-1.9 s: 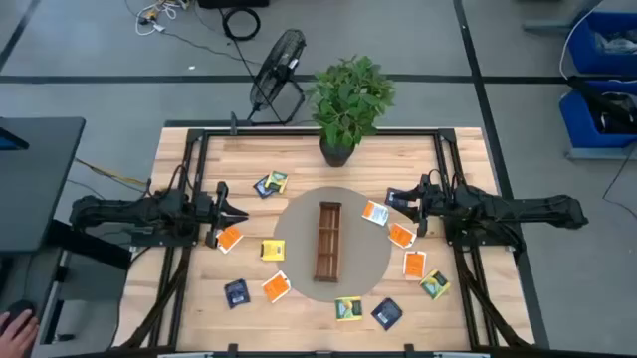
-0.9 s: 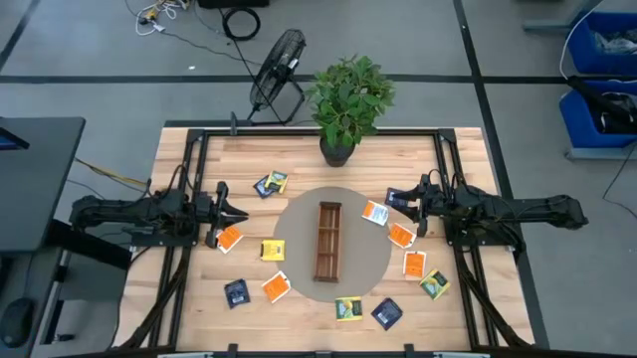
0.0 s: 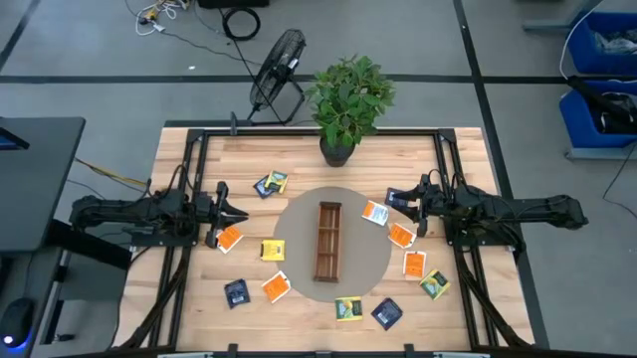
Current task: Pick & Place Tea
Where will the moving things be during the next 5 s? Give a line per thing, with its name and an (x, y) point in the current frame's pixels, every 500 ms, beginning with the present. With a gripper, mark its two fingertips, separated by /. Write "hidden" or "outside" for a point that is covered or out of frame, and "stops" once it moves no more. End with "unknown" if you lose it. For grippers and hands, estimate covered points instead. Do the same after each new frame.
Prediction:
robot's right gripper: (391, 206)/(392, 196) (391, 206)/(392, 196) (391, 206)/(392, 195) (392, 199)/(393, 192) (393, 196)/(394, 189) (386, 212)/(387, 202) (380, 225)/(380, 214) (384, 231)/(383, 220) (387, 223)/(386, 212) (387, 219)/(390, 210) (385, 218)/(391, 211)

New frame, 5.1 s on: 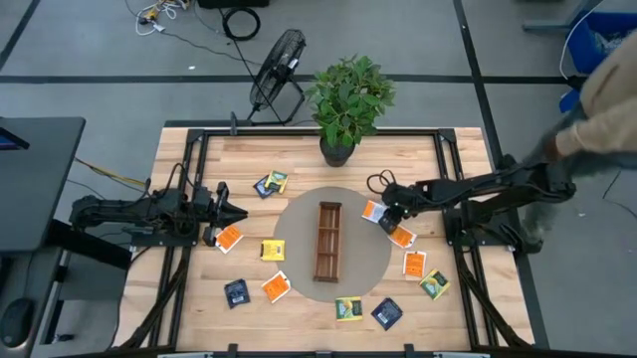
white and orange tea packet: (375, 213) (375, 213) (375, 214) (375, 214) (371, 213) (363, 211) (355, 208) (347, 212) (343, 219) stops
robot's left gripper: (248, 214)/(248, 217) (248, 214)/(248, 217) (248, 214)/(248, 217) (248, 214)/(248, 217) (248, 211)/(247, 214) (247, 206)/(246, 208) (258, 201)/(257, 207) (282, 201)/(283, 210) (317, 206)/(317, 216) (333, 214)/(332, 224) (336, 218)/(335, 226)
robot's right gripper: (383, 216)/(389, 210) (382, 214)/(389, 209) (385, 215)/(391, 211) (383, 213)/(385, 211) (383, 207)/(383, 207) (375, 201)/(375, 201) (364, 201)/(364, 201) (355, 203)/(355, 203) (352, 211)/(352, 211) stops

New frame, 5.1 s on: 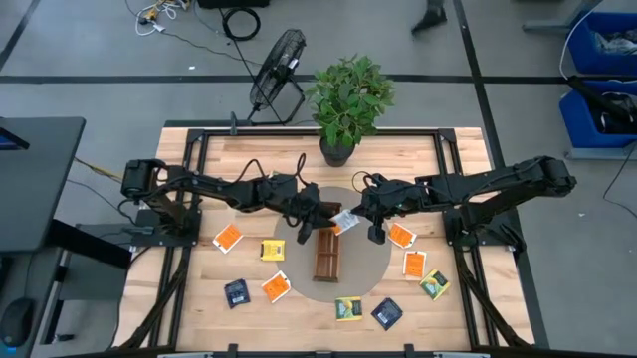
robot's left gripper: (336, 219)/(335, 225) (332, 224)/(332, 225) (332, 234)/(332, 234) (333, 230)/(333, 230) (333, 229)/(333, 230) (327, 218)/(326, 225) (305, 199)/(306, 205) (299, 193)/(301, 199) (295, 189)/(297, 194) stops
robot's right gripper: (351, 213)/(351, 213) (353, 220)/(353, 215) (352, 229)/(352, 213) (349, 231)/(349, 217) (346, 225)/(346, 225) (353, 221)/(353, 221) (352, 219)/(352, 219) (347, 217)/(347, 217) stops

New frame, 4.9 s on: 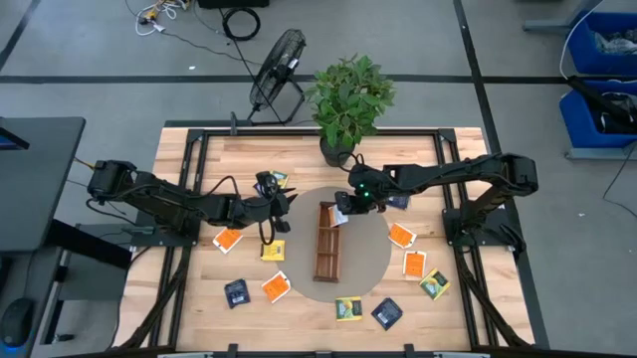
robot's left gripper: (295, 189)/(297, 194) (294, 189)/(296, 195) (300, 204)/(301, 209) (290, 247)/(289, 252) (283, 266)/(280, 271) (285, 263)/(282, 268) (283, 266)/(280, 271) (285, 266)/(281, 273) (287, 267)/(280, 279) (284, 270)/(280, 277) (283, 273)/(282, 273)
robot's right gripper: (343, 214)/(343, 214) (340, 214)/(346, 214) (343, 195)/(351, 186) (346, 218)/(350, 203) (344, 224)/(347, 208) (345, 201)/(353, 187) (344, 224)/(346, 211) (348, 237)/(349, 225) stops

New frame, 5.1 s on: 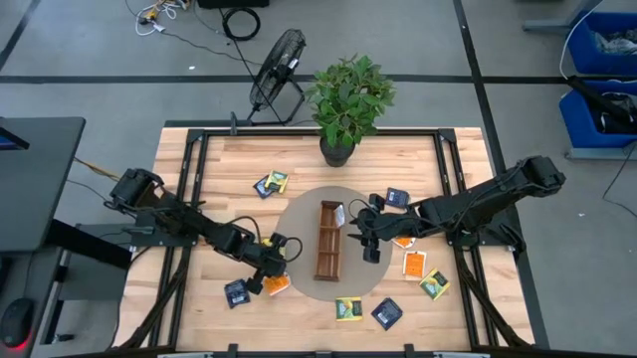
orange tea packet: (276, 282) (280, 268) (290, 251) (298, 241) (301, 236) (305, 234) (312, 227) (326, 214) (331, 205) (333, 206) (336, 208)
robot's left gripper: (283, 272)/(283, 272) (283, 258)/(283, 258) (293, 238)/(293, 238) (302, 225)/(302, 225) (302, 223)/(302, 223) (302, 223)/(302, 223) (302, 219)/(302, 222) (298, 222)/(298, 228) (282, 208)/(283, 213) (276, 202)/(278, 207) (276, 201)/(278, 206)
robot's right gripper: (348, 235)/(350, 223) (341, 235)/(343, 224) (330, 233)/(332, 224) (318, 236)/(320, 227) (305, 238)/(308, 229) (307, 230)/(310, 223) (311, 226)/(311, 226) (329, 213)/(329, 213) (338, 198)/(338, 198) (337, 206)/(337, 206) (339, 210)/(339, 210)

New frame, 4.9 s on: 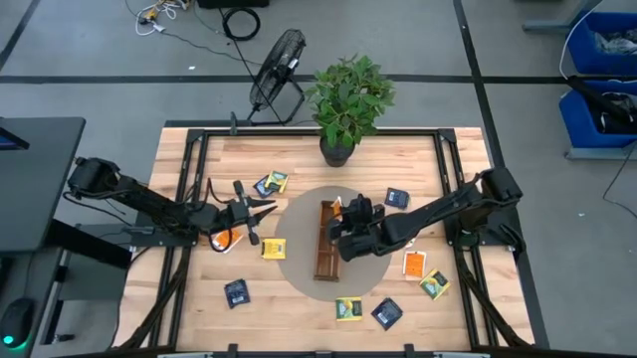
robot's right gripper: (341, 208)/(341, 208) (339, 210)/(339, 210) (338, 211)/(341, 210) (334, 213)/(341, 209) (348, 222)/(353, 217) (361, 239)/(361, 238) (371, 237)/(371, 237) (380, 207)/(380, 206) (383, 239)/(383, 237) (413, 250)/(416, 242) (418, 257)/(420, 247)

